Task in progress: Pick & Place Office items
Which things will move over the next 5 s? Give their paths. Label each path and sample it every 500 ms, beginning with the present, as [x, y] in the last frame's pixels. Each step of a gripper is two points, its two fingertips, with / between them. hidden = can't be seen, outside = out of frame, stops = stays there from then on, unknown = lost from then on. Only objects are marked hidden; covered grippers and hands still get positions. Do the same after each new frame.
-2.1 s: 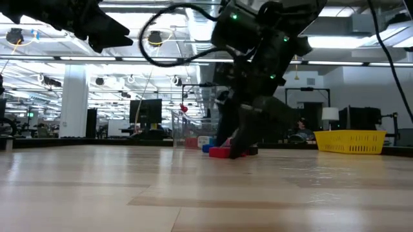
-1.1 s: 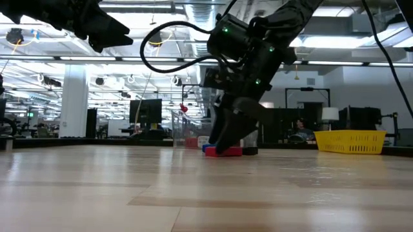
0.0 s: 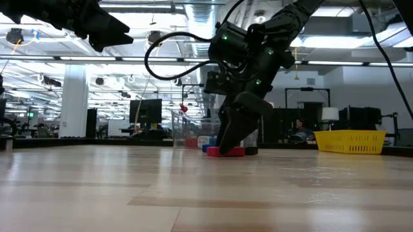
red rectangular block: [226, 151] [230, 152] [218, 135] [268, 122] [316, 109] [342, 116] [345, 124] [348, 128] hidden hidden hidden
robot's right gripper: [221, 152]/[216, 149] [225, 154]/[221, 152] [211, 136]/[209, 136] [270, 124]/[268, 124] [308, 112]/[315, 113] [331, 119]/[342, 118] [336, 130]/[346, 126] [336, 134]/[346, 129] [321, 117]/[334, 113] [258, 90]/[271, 99] [229, 139]/[245, 140]

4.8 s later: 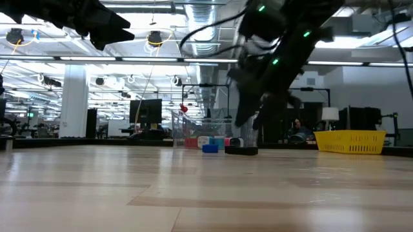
black rectangular block: [241, 151] [239, 149] [232, 149] [229, 150] [228, 150] [227, 150] [238, 150] [256, 152] [274, 154] stops
robot's left gripper: [134, 37]/[130, 27] [134, 36]/[130, 26] [134, 36]/[130, 26] [134, 36]/[129, 25] [134, 36]/[129, 25] [134, 36]/[130, 25] [136, 38]/[131, 27] [136, 37]/[131, 26] [136, 37]/[132, 25] [139, 33]/[135, 21] [141, 20]/[136, 8]
robot's right gripper: [238, 126]/[253, 129] [233, 155]/[248, 153] [231, 151]/[245, 149] [225, 118]/[234, 120] [237, 131]/[233, 129] [229, 154]/[222, 147] [234, 153]/[231, 150] [229, 148]/[224, 148] [240, 130]/[258, 132] [262, 134]/[288, 136] [264, 146]/[291, 148]

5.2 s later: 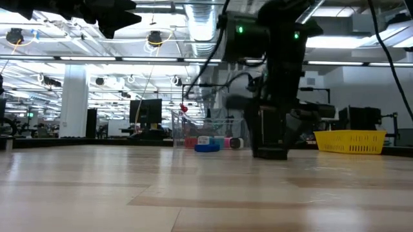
black rectangular block: [274, 154] [277, 155] [277, 149] [288, 120] [337, 93] [344, 112] [343, 126] hidden hidden hidden hidden
robot's right gripper: [257, 151]/[284, 153] [265, 166]/[289, 166] [259, 152]/[274, 151] [283, 123]/[292, 118] [328, 94]/[339, 92] [341, 118]/[353, 117] [336, 132]/[347, 130] [339, 130]/[358, 124] [289, 103]/[309, 108] [229, 86]/[247, 103] [192, 112]/[214, 119]

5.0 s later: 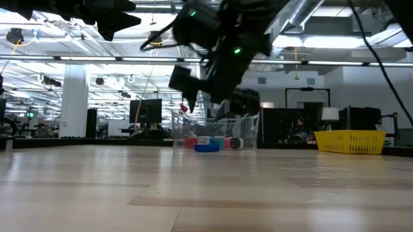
blue rectangular block: [207, 148] [207, 148] [207, 148] [208, 148] [221, 149] [229, 150] stops
robot's right gripper: [192, 112]/[214, 119] [193, 141]/[215, 142] [197, 140]/[219, 141] [206, 144]/[228, 143] [226, 145]/[250, 141] [223, 111]/[249, 113] [215, 124]/[239, 126] [219, 137]/[243, 140] [215, 138]/[240, 140] [217, 152]/[242, 153] [218, 155]/[241, 156]

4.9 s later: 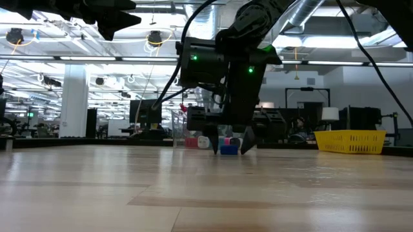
blue rectangular block: [229, 150] [230, 150] [288, 106] [305, 112] [321, 118] [338, 124] [338, 126] hidden hidden hidden hidden
robot's left gripper: [141, 20]/[136, 7] [141, 20]/[136, 7] [141, 21]/[136, 8] [141, 21]/[136, 8] [141, 20]/[136, 7] [141, 20]/[136, 8] [141, 20]/[136, 8] [141, 21]/[136, 8] [139, 31]/[134, 21] [116, 22]/[108, 10] [109, 46]/[99, 33]
robot's right gripper: [217, 155]/[242, 156] [222, 154]/[236, 154] [280, 111]/[293, 107] [324, 105]/[339, 103] [333, 115]/[347, 115] [334, 131]/[347, 130] [331, 132]/[347, 131] [332, 129]/[350, 128] [296, 92]/[310, 95] [297, 44]/[307, 53] [300, 34]/[308, 42]

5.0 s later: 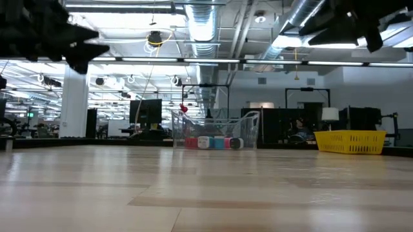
robot's left gripper: [109, 46]/[99, 33] [113, 57]/[107, 45] [114, 63]/[108, 51] [115, 68]/[109, 57] stops
robot's right gripper: [300, 34]/[308, 42] [295, 50]/[304, 56] [269, 40]/[274, 45] outside/[238, 4] [267, 58]/[264, 62] [299, 73]/[295, 76] [300, 85]/[299, 87] [322, 64]/[318, 67] [331, 54]/[326, 57] stops

